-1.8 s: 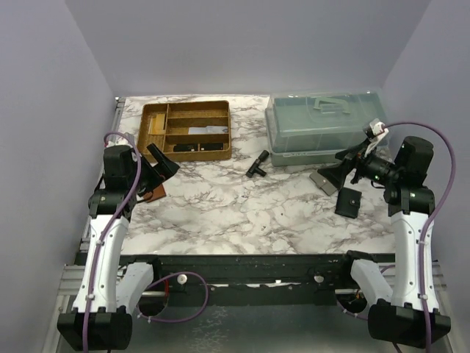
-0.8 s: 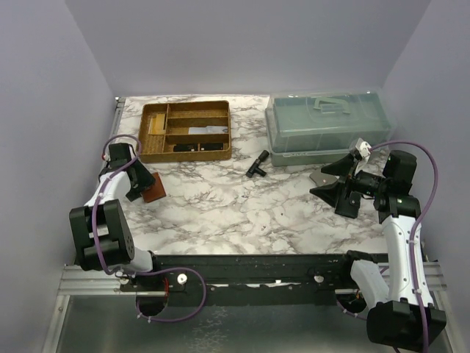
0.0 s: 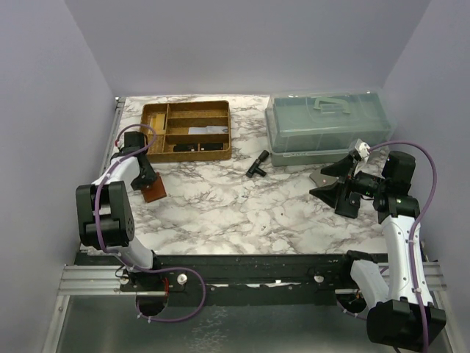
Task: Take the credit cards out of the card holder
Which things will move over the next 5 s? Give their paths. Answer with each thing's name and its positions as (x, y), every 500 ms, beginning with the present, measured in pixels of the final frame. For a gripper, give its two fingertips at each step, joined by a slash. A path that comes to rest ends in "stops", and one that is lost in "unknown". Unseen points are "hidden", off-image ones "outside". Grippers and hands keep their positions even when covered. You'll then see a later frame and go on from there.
brown leather card holder: (153, 188) (157, 190) (162, 191) (192, 194) (223, 198) (227, 202) (230, 205) (218, 197) (212, 190) stops
robot's left gripper: (141, 187)/(150, 182) (143, 187)/(149, 183) (152, 186)/(152, 186) (198, 181)/(198, 181) (225, 180)/(225, 180) (234, 182)/(234, 182) (225, 186)/(225, 186) (190, 179)/(190, 179) (164, 184)/(174, 175) (182, 172)/(195, 162) (210, 191)/(227, 187)
robot's right gripper: (311, 190)/(321, 170) (311, 190)/(321, 170) (311, 190)/(321, 170) (309, 192)/(316, 172) (288, 213)/(285, 188) stops

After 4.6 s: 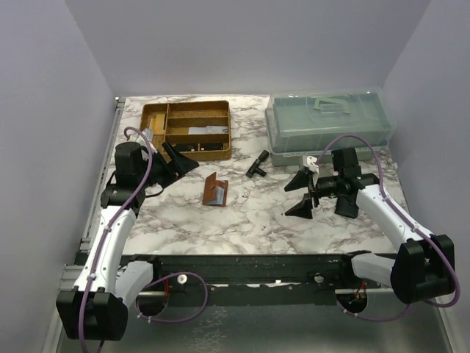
brown leather card holder: (215, 191) (215, 191) hidden hidden (222, 191) (247, 182) (267, 179) (278, 187) (279, 182) (278, 181) (280, 187)
robot's left gripper: (185, 173)/(198, 163) (213, 195)/(231, 191) (205, 198)/(225, 198) (206, 196)/(216, 197) (214, 194)/(214, 194) (240, 193)/(240, 193) (251, 192)/(251, 192) (259, 200)/(259, 200) (257, 194)/(257, 195) (230, 177)/(243, 182) (274, 216)/(287, 223)
robot's right gripper: (285, 213)/(284, 189) (285, 213)/(285, 189) (285, 213)/(285, 189) (285, 213)/(285, 189) (283, 213)/(280, 193) (274, 201)/(276, 188) (279, 194)/(281, 180) (286, 204)/(281, 187) (287, 192)/(287, 191) (289, 178)/(290, 177) (290, 189)/(291, 189)

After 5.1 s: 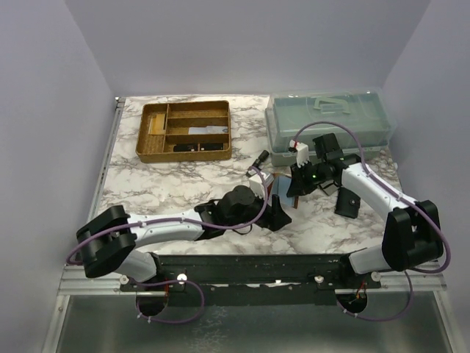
brown leather card holder: (282, 190) (281, 197) (279, 201) (277, 204) (275, 207) (275, 204) (275, 202) (275, 200) (275, 199) (273, 205) (272, 207)
robot's left gripper: (277, 212)/(290, 219) (275, 200)/(289, 205) (272, 202)/(286, 206) (266, 203)/(279, 205) (266, 205)/(276, 206) (270, 204)/(278, 204) (259, 207)/(268, 207) (263, 201)/(272, 201) (270, 201)/(278, 200) (262, 211)/(270, 208) (265, 209)/(271, 205)
robot's right gripper: (289, 194)/(290, 193) (286, 199)/(287, 199) (281, 202)/(286, 199) (281, 200)/(285, 198) (281, 201)/(285, 199) (282, 201)/(286, 199) (286, 195)/(286, 195) (285, 194)/(285, 194) (287, 192)/(287, 192) (282, 198)/(282, 197) (280, 201)/(282, 199)

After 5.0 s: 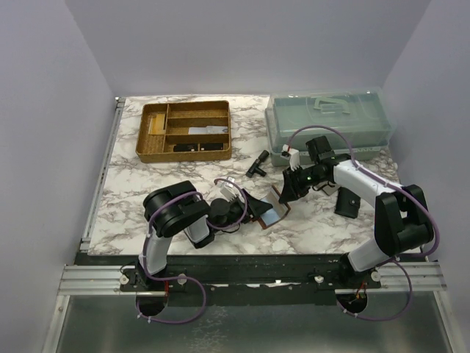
robot's left gripper: (265, 209)/(271, 205) (268, 206)/(274, 202) (269, 205)/(276, 200) (269, 203)/(276, 198) (268, 202)/(275, 197) (269, 201)/(276, 196) (269, 201)/(276, 195) (267, 200)/(273, 195) (267, 200)/(272, 197) (269, 201)/(272, 199) (275, 196)/(279, 193)
robot's right gripper: (280, 201)/(282, 199) (282, 200)/(283, 199) (280, 201)/(282, 199) (280, 200)/(283, 197) (282, 199)/(285, 197) (280, 202)/(284, 199) (277, 206)/(285, 198) (279, 203)/(291, 191) (275, 203)/(283, 194) (273, 201)/(283, 196) (272, 204)/(282, 200)

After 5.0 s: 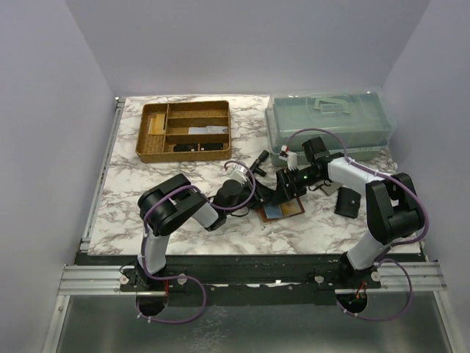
brown leather card holder: (281, 207) (281, 207) (279, 200) (277, 194) (277, 189) (276, 187) (276, 188) stops
robot's right gripper: (272, 204)/(282, 200) (277, 203)/(283, 201) (284, 198)/(284, 198) (283, 189)/(283, 189) (282, 187)/(282, 187) (283, 189)/(283, 189) stops

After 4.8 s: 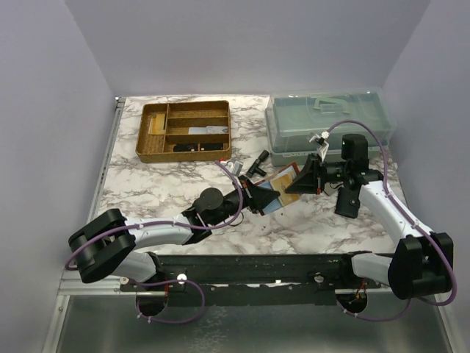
robot's left gripper: (279, 192)/(279, 192) (275, 195)/(275, 195) (274, 195)/(274, 195) (269, 194)/(269, 194) (273, 194)/(275, 195) (277, 192)/(279, 193) (280, 192)/(280, 192) (273, 194)/(273, 194) (265, 195)/(265, 195) (275, 196)/(275, 196) (269, 197)/(269, 197)
robot's right gripper: (285, 190)/(285, 190) (283, 193)/(283, 193) (284, 194)/(283, 194) (285, 194)/(285, 194) (285, 194)/(285, 194) (285, 194)/(285, 194) (287, 195)/(284, 192) (288, 196)/(285, 192) (295, 193)/(291, 184) (293, 193)/(289, 187) (289, 192)/(289, 192)

